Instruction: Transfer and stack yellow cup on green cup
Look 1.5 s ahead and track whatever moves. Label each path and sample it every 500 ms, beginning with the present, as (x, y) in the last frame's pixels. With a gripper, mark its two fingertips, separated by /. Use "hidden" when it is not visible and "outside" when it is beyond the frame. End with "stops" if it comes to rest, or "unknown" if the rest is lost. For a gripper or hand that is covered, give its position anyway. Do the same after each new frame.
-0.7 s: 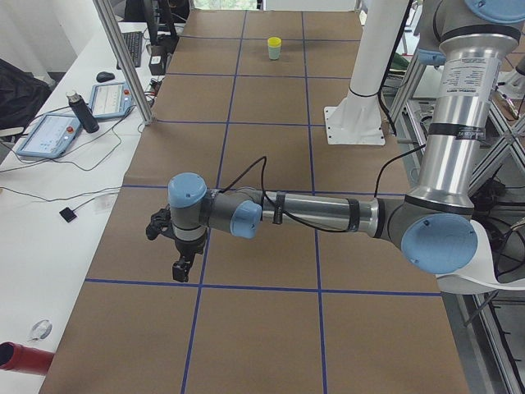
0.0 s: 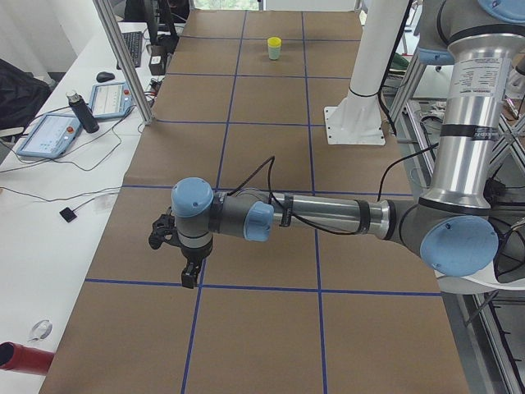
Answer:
robot's left gripper: (195, 283)/(206, 255) (209, 282)/(219, 253) (212, 281)/(220, 252) (214, 283)/(221, 254)

